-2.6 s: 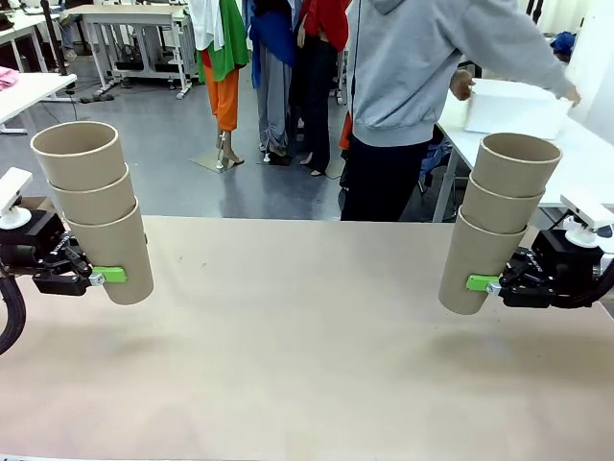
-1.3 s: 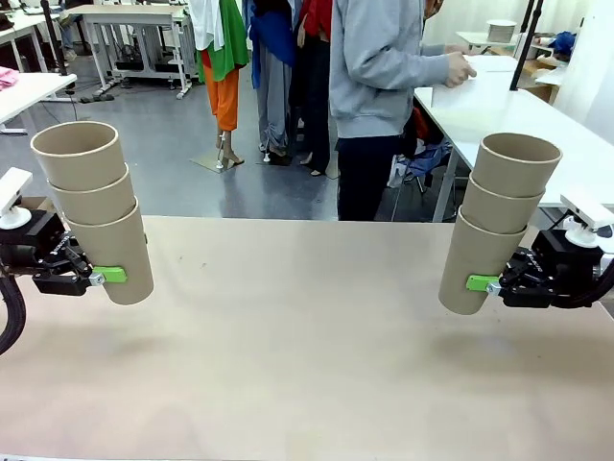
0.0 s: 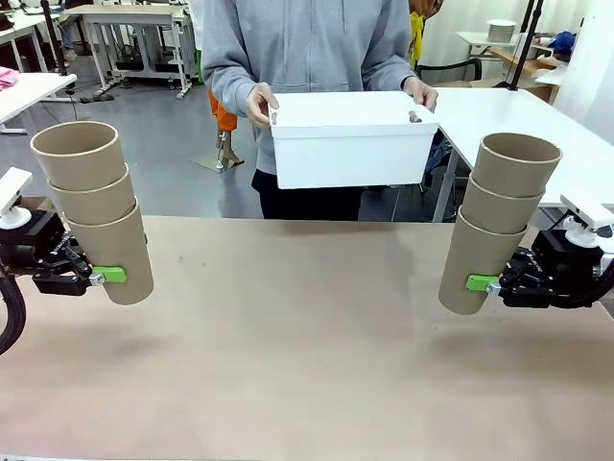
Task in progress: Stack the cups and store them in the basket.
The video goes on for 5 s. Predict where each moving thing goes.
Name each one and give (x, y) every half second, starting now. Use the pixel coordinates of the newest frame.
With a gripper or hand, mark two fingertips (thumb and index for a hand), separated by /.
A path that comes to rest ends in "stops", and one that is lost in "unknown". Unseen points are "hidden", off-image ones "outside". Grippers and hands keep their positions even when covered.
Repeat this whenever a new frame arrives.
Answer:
white plastic basket: (352, 138) (315, 157) (300, 219) (299, 241) (297, 259) (297, 260) (297, 266) (299, 271) (299, 269) (296, 265) (294, 267)
hand on the left: (277, 107)/(268, 123) (247, 114)/(230, 129) (210, 152)/(195, 171) (199, 175)/(184, 194) (190, 193)/(175, 213) (189, 194)/(173, 214) (190, 206)/(175, 221) (191, 216)/(177, 231) (191, 224)/(178, 241) (190, 230)/(177, 247) (188, 233)/(175, 250)
hand on the right: (419, 102)/(429, 109) (397, 120)/(405, 133) (407, 176)/(417, 192) (404, 189)/(415, 206) (403, 198)/(414, 217) (406, 198)/(418, 218) (406, 204)/(420, 224) (407, 207)/(422, 227) (404, 191)/(420, 212) (399, 177)/(415, 200) (396, 181)/(411, 205)

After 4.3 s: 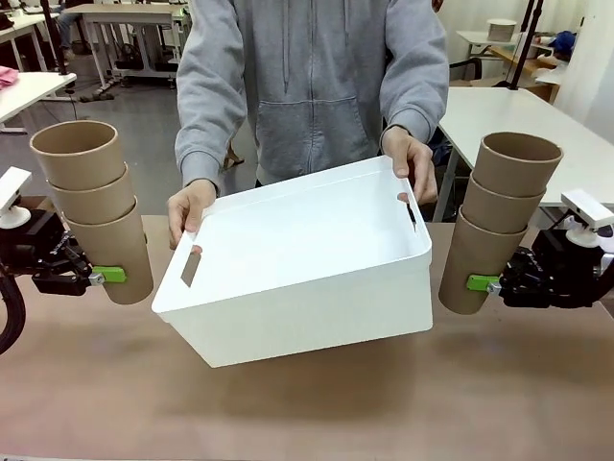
stack of tan cups: (98, 209) (98, 209) (104, 194) (114, 167) (214, 172) (271, 222) (281, 255) (287, 272) (291, 288) (281, 296) (276, 299)
hand on the left: (191, 230)/(178, 246) (188, 231)/(175, 248) (188, 234)/(174, 250) (187, 235)/(174, 252) (186, 234)/(173, 251) (186, 233)/(172, 250) (188, 235)/(175, 252) (195, 237)/(180, 254) (199, 239)/(184, 256) (193, 237)/(179, 254) (189, 227)/(177, 243)
hand on the right: (401, 175)/(417, 198) (396, 180)/(412, 203) (395, 182)/(410, 206) (393, 183)/(408, 207) (391, 183)/(405, 208) (390, 183)/(404, 207) (390, 183)/(404, 207) (393, 187)/(405, 211) (393, 189)/(405, 213) (387, 188)/(399, 212) (393, 187)/(407, 209)
robot's left gripper: (126, 275)/(146, 239) (126, 275)/(146, 239) (126, 272)/(146, 236) (136, 242)/(157, 207) (206, 247)/(219, 214) (248, 276)/(254, 246) (259, 302)/(263, 272) (274, 324)/(276, 294) (280, 324)/(282, 290) (269, 276)/(275, 241) (152, 187)/(178, 153)

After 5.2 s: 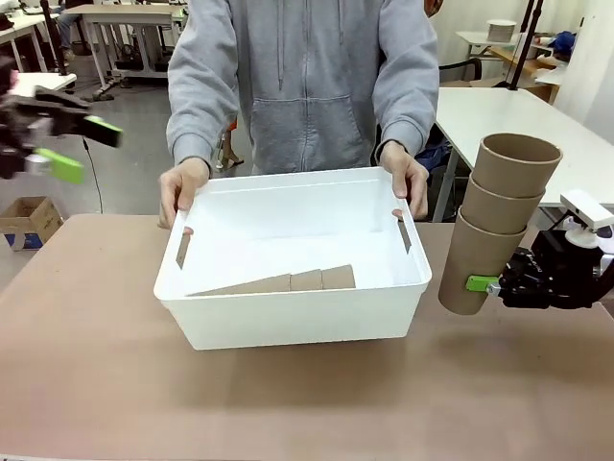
stack of tan cups: (272, 295) (276, 290) (272, 294) (274, 297) (288, 301) (296, 303) (296, 306) (297, 308) (300, 309) stops
stack of tan cups: (497, 221) (497, 221) (497, 221) (497, 221) (497, 220) (493, 190) (460, 131) (349, 128) (319, 170) (309, 200) (299, 230)
hand on the left: (183, 208)/(170, 226) (181, 189)/(166, 209) (183, 184)/(169, 206) (185, 177)/(173, 200) (188, 168)/(178, 194) (189, 167)/(179, 194) (188, 170)/(178, 197) (190, 172)/(180, 199) (192, 174)/(181, 202) stops
hand on the right: (400, 196)/(413, 215) (408, 195)/(420, 216) (409, 205)/(420, 225) (410, 214)/(419, 234) (411, 221)/(418, 240) (412, 223)/(418, 242) (412, 226)/(418, 244) (413, 228)/(419, 246) stops
robot's left gripper: (74, 175)/(112, 139) (0, 188)/(44, 146) stops
robot's right gripper: (451, 250)/(466, 280) (451, 250)/(466, 280) (451, 250)/(466, 280) (451, 250)/(466, 280) (451, 250)/(466, 280) (457, 226)/(471, 256) (439, 174)/(447, 207) (360, 167)/(357, 199) (342, 198)/(336, 226) (326, 223)/(321, 253) (319, 245)/(315, 276)

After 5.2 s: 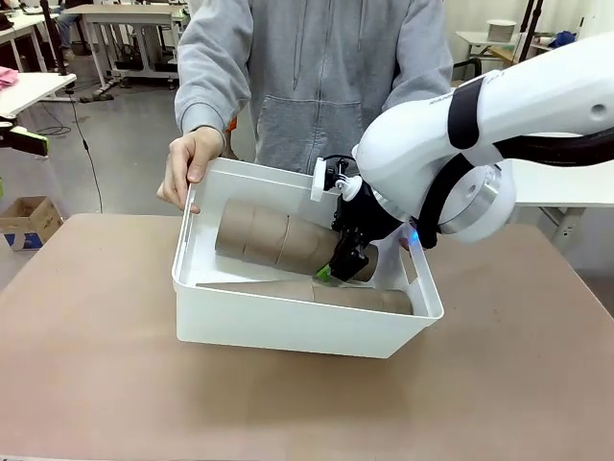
stack of tan cups: (303, 307) (304, 312) (302, 313) (302, 308) (307, 295) (315, 284) (315, 273) (312, 227) (317, 163) (343, 152) (368, 142)
stack of tan cups: (295, 242) (304, 254) (308, 267) (309, 263) (314, 255) (321, 249) (322, 239) (320, 201) (319, 151) (340, 142) (361, 134)
white plastic basket: (303, 260) (305, 263) (301, 265) (298, 262) (296, 254) (301, 249) (304, 240) (305, 202) (314, 151) (337, 142) (361, 134)
hand on the left: (194, 180)/(183, 206) (196, 187)/(186, 211) (192, 189)/(182, 214) (188, 187)/(178, 212) (183, 184)/(171, 207) (186, 182)/(173, 205) (191, 174)/(178, 195) (207, 139)/(196, 157) (236, 97)/(229, 109) (262, 97)/(260, 109) (288, 97)/(290, 109)
hand on the right: (416, 226)/(423, 246) (414, 230)/(421, 250) (411, 231)/(417, 251) (411, 224)/(417, 243) (414, 203)/(422, 224) (419, 188)/(428, 211) (418, 179)/(428, 203) (409, 149)/(419, 170) (397, 111)/(405, 127) (402, 98)/(410, 111) (407, 86)/(416, 94)
robot's right gripper: (323, 246)/(319, 277) (328, 240)/(323, 275) (344, 212)/(343, 249) (432, 152)/(446, 193) (528, 152)/(552, 185) (528, 163)/(553, 197) stops

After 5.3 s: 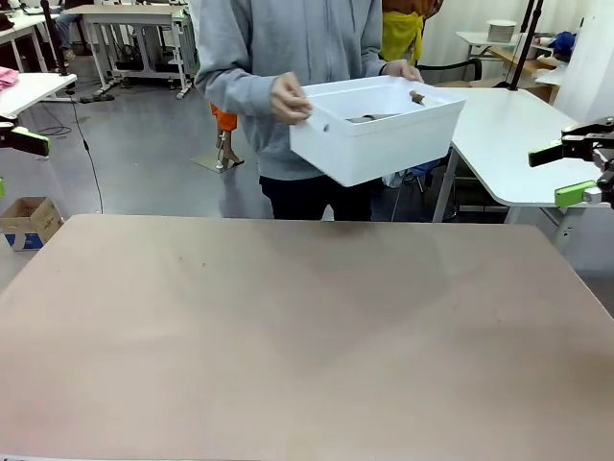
stack of tan cups: (384, 135) (441, 103) (461, 86) hidden hidden hidden hidden hidden hidden hidden hidden
stack of tan cups: (373, 129) (447, 97) (485, 81) hidden hidden hidden hidden (527, 113) stops
white plastic basket: (375, 129) (437, 104) (478, 81) (498, 77) (515, 96) (524, 111) (526, 116) stops
hand on the left: (304, 97)/(309, 109) (408, 91)/(404, 101) (475, 74)/(470, 84) (508, 68)/(505, 78) (531, 88)/(527, 98) (544, 108)/(540, 117) (546, 115)/(542, 124) (451, 154)/(444, 161) (410, 172)/(405, 179) stops
hand on the right: (410, 79)/(419, 85) (435, 57)/(443, 60) (450, 41)/(458, 41) (455, 44)/(464, 43) (470, 63)/(479, 64) (479, 77)/(487, 78) (479, 80)/(487, 81) outside outside outside outside

